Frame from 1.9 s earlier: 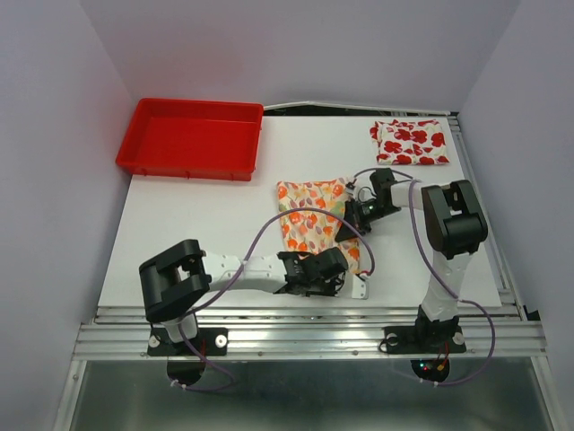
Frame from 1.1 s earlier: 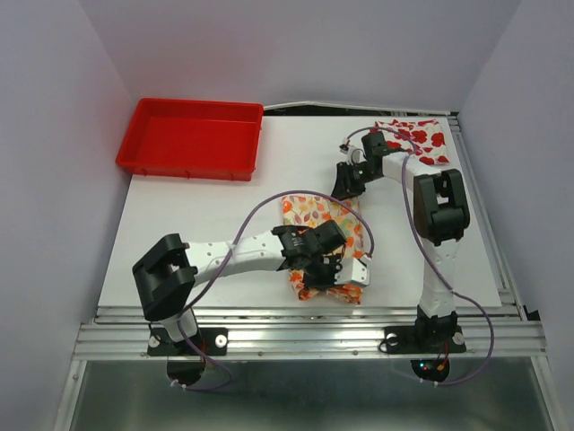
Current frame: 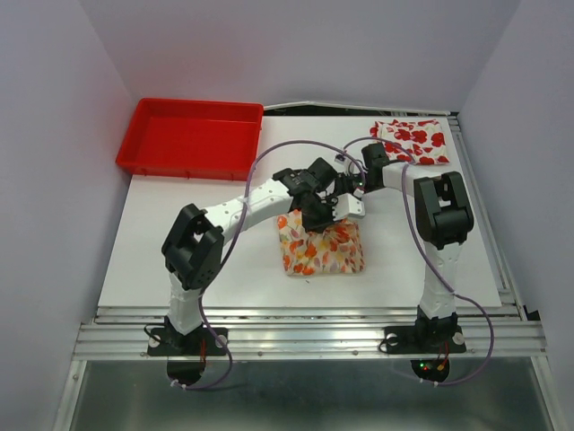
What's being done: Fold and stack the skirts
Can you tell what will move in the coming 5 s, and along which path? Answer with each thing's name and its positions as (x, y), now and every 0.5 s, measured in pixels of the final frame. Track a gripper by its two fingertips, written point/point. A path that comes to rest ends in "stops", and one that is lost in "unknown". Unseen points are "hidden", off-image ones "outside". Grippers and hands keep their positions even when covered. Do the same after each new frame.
orange floral skirt: (319, 239) (319, 235) (319, 234) (319, 234) (319, 233) (318, 231) (317, 229) (317, 226) stops
robot's left gripper: (322, 231)/(322, 231) (322, 212)/(322, 212) (317, 221)/(317, 221) (318, 218)/(318, 219) (316, 206)/(318, 221) (313, 202)/(316, 217) (312, 202)/(315, 216) (312, 198)/(315, 212) (285, 153)/(301, 174) (306, 215)/(308, 216) (295, 210)/(296, 210)
robot's right gripper: (328, 212)/(331, 211) (328, 213)/(331, 212) (329, 213)/(332, 213) (332, 207)/(338, 207) (359, 195)/(367, 195) (354, 215)/(357, 215) (341, 222)/(343, 224) (332, 224)/(334, 225) (330, 223)/(332, 224) (327, 210)/(330, 211) (327, 209)/(330, 210)

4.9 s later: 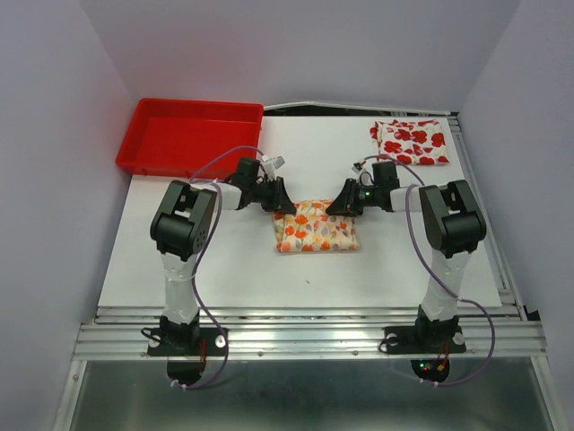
orange floral skirt: (316, 224) (316, 224) (316, 224) (316, 224) (315, 224) (314, 222) (313, 219) (312, 216) (311, 215) (312, 215) (318, 204)
robot's left gripper: (295, 210)/(297, 210) (281, 191)/(293, 196) (258, 126)/(281, 148) (320, 222)/(321, 237) (334, 241)/(331, 262) (333, 242)/(331, 256) (334, 241)/(334, 241) (335, 233)/(335, 233) (337, 234)/(337, 234) (337, 233)/(337, 233) (331, 222)/(333, 237)
robot's right gripper: (327, 211)/(330, 212) (329, 191)/(335, 194) (354, 165)/(380, 163) (357, 208)/(381, 212) (363, 212)/(383, 224) (360, 221)/(378, 235) (355, 230)/(370, 243) (348, 221)/(358, 236) (336, 215)/(343, 230) (340, 212)/(344, 217) (346, 204)/(346, 205)

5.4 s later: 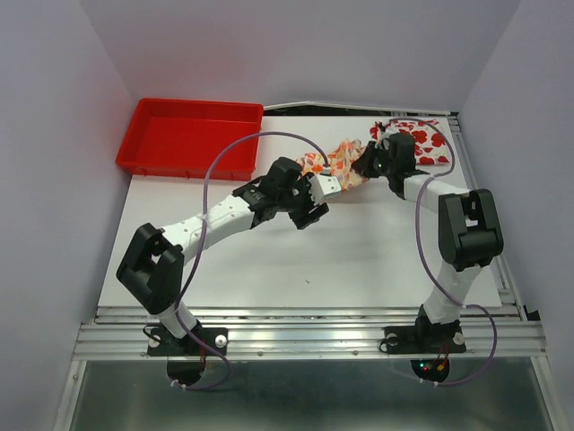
orange floral skirt: (334, 168) (363, 144) (383, 130) (400, 127) (401, 137) (404, 138) stops
robot's left gripper: (313, 202)/(320, 220) (306, 219)/(313, 236) (306, 219)/(313, 236) (306, 221)/(313, 238) (305, 225)/(312, 242) (305, 227)/(312, 243) (306, 227)/(313, 243) (300, 220)/(312, 241) (275, 178)/(294, 194) (248, 165)/(271, 180) (235, 200)/(257, 215)
robot's right gripper: (354, 165)/(354, 165) (385, 134)/(385, 134) (399, 115)/(399, 115) (423, 113)/(423, 113) (420, 138)/(421, 138) (431, 133)/(432, 133) (427, 143)/(434, 144) (433, 133)/(453, 137) (446, 115)/(471, 117) (377, 171)/(400, 167) (363, 232)/(385, 230)

